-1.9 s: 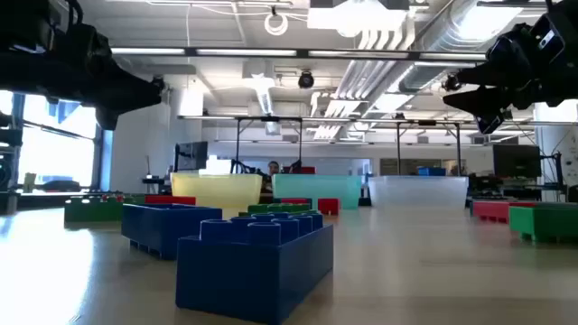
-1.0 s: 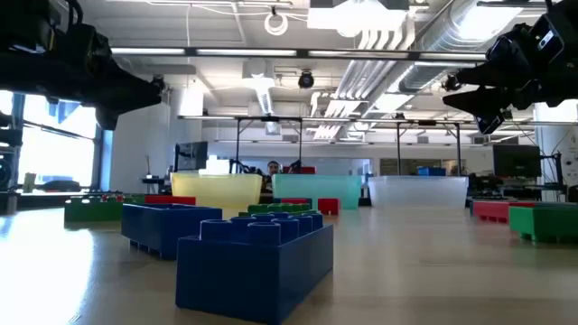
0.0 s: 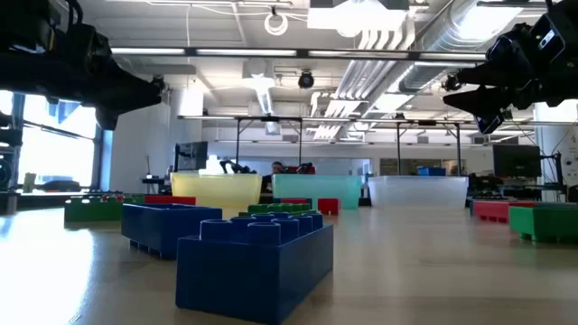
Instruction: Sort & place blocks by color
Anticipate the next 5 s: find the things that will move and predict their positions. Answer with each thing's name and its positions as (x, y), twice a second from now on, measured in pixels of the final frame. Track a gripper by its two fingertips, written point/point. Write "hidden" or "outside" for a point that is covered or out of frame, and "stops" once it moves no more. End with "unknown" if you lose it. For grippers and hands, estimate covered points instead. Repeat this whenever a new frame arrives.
robot's left gripper: (162, 100)/(161, 93) (162, 100)/(161, 93) (162, 100)/(161, 93) (162, 100)/(161, 93) (162, 100)/(161, 93) (162, 100)/(161, 93) (163, 96)/(162, 89) (164, 77)/(163, 68) stops
robot's right gripper: (456, 82)/(444, 101) (456, 82)/(444, 101) (456, 82)/(444, 101) (455, 83)/(444, 102) (451, 85)/(442, 104) (446, 82)/(441, 104) (445, 40)/(438, 65) (444, 33)/(447, 56) (453, 89)/(473, 106) (463, 132)/(492, 142) (484, 173)/(516, 176)

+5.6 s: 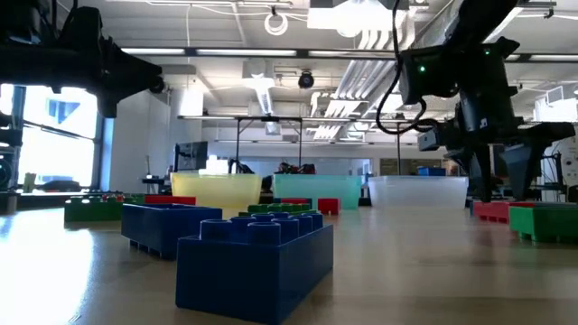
red block: (501, 212) (469, 197) (436, 183) (394, 151) (404, 149) (413, 166) (416, 184) (416, 197) stops
robot's left gripper: (164, 80)/(164, 72) (163, 82)/(164, 74) (163, 75)/(163, 66) (168, 60)/(169, 52) (170, 74)/(173, 69) (152, 114)/(157, 112) (132, 139)/(139, 137) (114, 154)/(124, 154) (103, 174)/(123, 176) (104, 193)/(125, 198) (105, 207)/(123, 212)
robot's right gripper: (488, 205)/(519, 203) (493, 220)/(511, 218) (439, 195)/(451, 196) (383, 153)/(391, 154) (401, 154)/(408, 154) (412, 179)/(419, 178) (414, 192)/(425, 190) (410, 188)/(423, 185) (391, 151)/(403, 150) (374, 128)/(386, 128) (372, 127)/(384, 127)

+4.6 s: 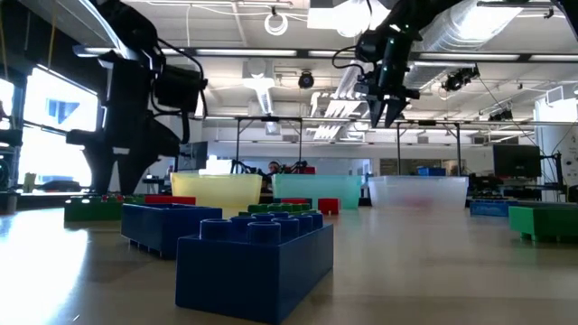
green block: (124, 202) (124, 202) (128, 198) (160, 165) (209, 130) (217, 155) (216, 172) (215, 194) (215, 200) stops
robot's left gripper: (103, 196)/(124, 201) (108, 207)/(122, 211) (116, 202)/(123, 204) (156, 167)/(162, 167) (207, 131)/(213, 131) (209, 163)/(215, 165) (209, 173)/(217, 175) (209, 155)/(219, 157) (191, 116)/(202, 111) (180, 69)/(193, 56) (179, 63)/(193, 49)
robot's right gripper: (374, 127)/(386, 128) (371, 127)/(383, 127) (348, 116)/(359, 121) (333, 106)/(344, 114) (313, 94)/(324, 104) (308, 91)/(320, 101) (308, 90)/(319, 100) (309, 82)/(311, 94) (309, 80)/(299, 84) (301, 121)/(284, 120) (300, 174)/(281, 171)

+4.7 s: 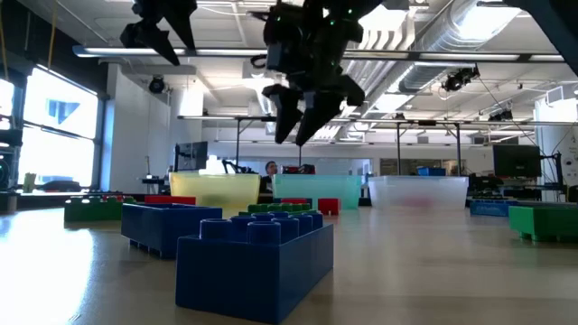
blue block: (294, 205) (294, 205) (294, 205) (289, 195) (279, 160) (285, 146) (302, 155) (318, 164) (325, 173) (332, 193) (335, 203)
robot's left gripper: (179, 64)/(193, 50) (179, 63)/(193, 50) (179, 64)/(193, 50) (181, 65)/(190, 55) (183, 65)/(187, 56) (185, 64)/(185, 57) (189, 73)/(191, 65) (199, 104)/(199, 100) (205, 135)/(194, 132) (192, 161)/(177, 157) (170, 180)/(151, 177)
robot's right gripper: (298, 147)/(280, 145) (301, 193)/(282, 189) (302, 212)/(287, 207) (297, 207)/(293, 205) (275, 158)/(276, 156) (291, 140)/(297, 139) (305, 152)/(311, 153) (317, 162)/(321, 163) (328, 177)/(331, 176) (334, 177)/(338, 176) (327, 164)/(332, 164)

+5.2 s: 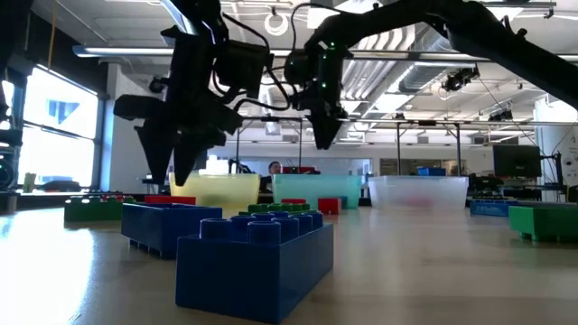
red block: (170, 206) (170, 206) (183, 178) (197, 150) (210, 123) (225, 98) (239, 78) (248, 69) (251, 66) (275, 82) (314, 108)
robot's left gripper: (178, 185)/(159, 184) (175, 200)/(152, 202) (170, 212)/(154, 215) (179, 199)/(169, 201) (212, 132)/(206, 134) (223, 104)/(219, 107) (242, 84)/(239, 89) (249, 73)/(247, 79) (250, 72)/(248, 79) (247, 71)/(249, 78) (233, 84)/(238, 89)
robot's right gripper: (320, 149)/(326, 149) (320, 137)/(326, 138) (316, 136)/(324, 138) (307, 128)/(316, 134) (288, 92)/(300, 103) (247, 58)/(261, 75) (241, 55)/(256, 72) (243, 60)/(257, 74) (247, 63)/(253, 69) (271, 82)/(276, 87) (332, 110)/(336, 110)

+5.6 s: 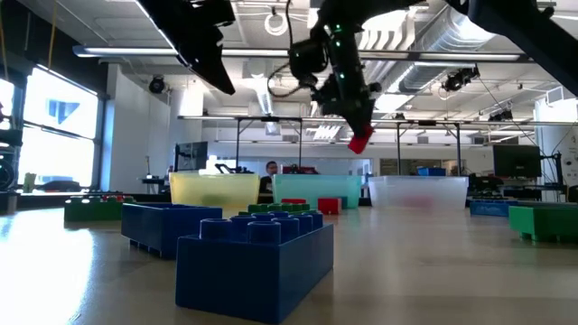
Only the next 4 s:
red block: (361, 139) (388, 156) (392, 166) (396, 178) (400, 190) (402, 197) stops
robot's left gripper: (230, 92)/(234, 94) (230, 92)/(235, 93) (230, 92)/(235, 93) (223, 98)/(227, 99) (219, 101)/(222, 102) (220, 101)/(222, 102) (220, 100)/(222, 102) (227, 96)/(230, 96) (226, 97)/(230, 96)
robot's right gripper: (363, 140)/(366, 138) (391, 156)/(393, 153) (394, 165)/(398, 164) (395, 163)/(404, 159) (385, 115)/(397, 114) (435, 104)/(449, 103) (455, 135)/(472, 133) (459, 166)/(481, 164) (472, 190)/(492, 184)

